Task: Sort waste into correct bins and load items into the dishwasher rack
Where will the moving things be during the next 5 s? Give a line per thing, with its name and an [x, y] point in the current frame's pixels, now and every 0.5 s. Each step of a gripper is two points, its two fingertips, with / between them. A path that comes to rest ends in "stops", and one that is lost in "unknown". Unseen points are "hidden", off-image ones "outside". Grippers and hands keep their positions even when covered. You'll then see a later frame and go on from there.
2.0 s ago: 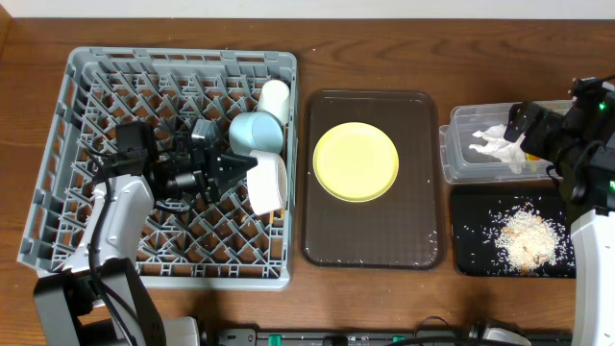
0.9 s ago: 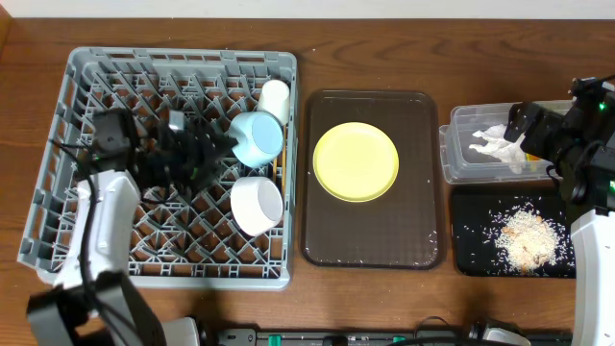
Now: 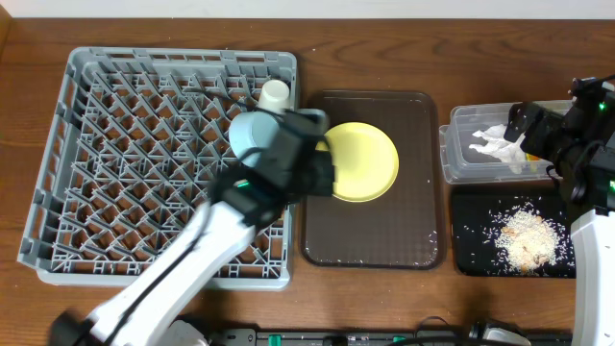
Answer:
yellow plate: [356, 161] [356, 161] [360, 192] [361, 202] [360, 207] [363, 207] [373, 208] [378, 212] [295, 157] [191, 87] [174, 97]
left gripper: [330, 154]/[332, 190] [377, 170]/[369, 200] [407, 211]/[395, 239] [382, 209]/[371, 235] [350, 197]/[342, 222] [346, 196]/[340, 220] [353, 197]/[346, 220] [355, 196]/[348, 219] [274, 155]/[267, 170] [172, 103]/[165, 108] [161, 98]/[153, 101]

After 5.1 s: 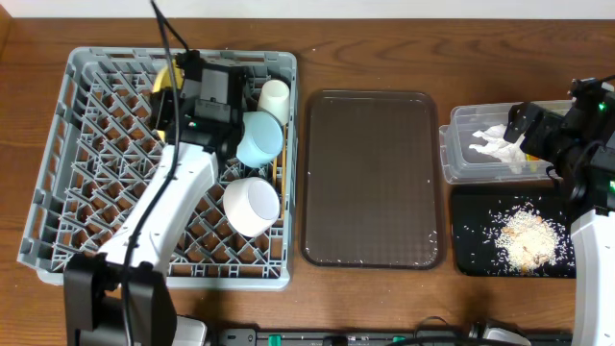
yellow plate: [175, 103] [210, 121] [215, 125] [217, 128] stops
left gripper: [163, 99]/[155, 102] [206, 117]/[195, 115] [215, 121]/[204, 112] [219, 124]/[207, 107] [223, 127]/[210, 101] stops
right gripper: [509, 135]/[516, 108] [509, 135]/[516, 108] [509, 135]/[516, 108] [509, 135]/[516, 108] [509, 135]/[516, 108] [499, 158]/[507, 127] [490, 182]/[519, 156] [496, 210]/[571, 197] [481, 204]/[553, 191] [453, 196]/[515, 187] [438, 200]/[494, 194]

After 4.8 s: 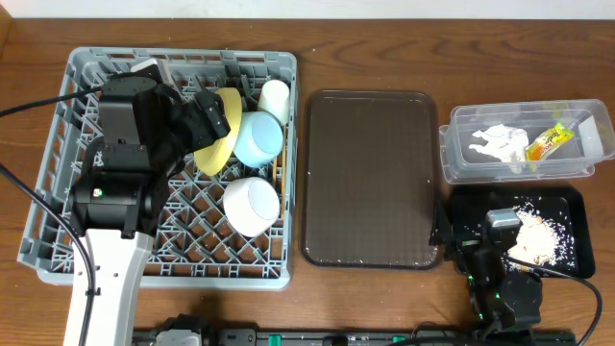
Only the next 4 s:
left gripper: [225, 127]/[211, 101] [225, 127]/[211, 101] [225, 127]/[211, 101] [218, 155]/[190, 141] [212, 184]/[169, 181] [216, 186]/[174, 186] [227, 193]/[181, 193] stops

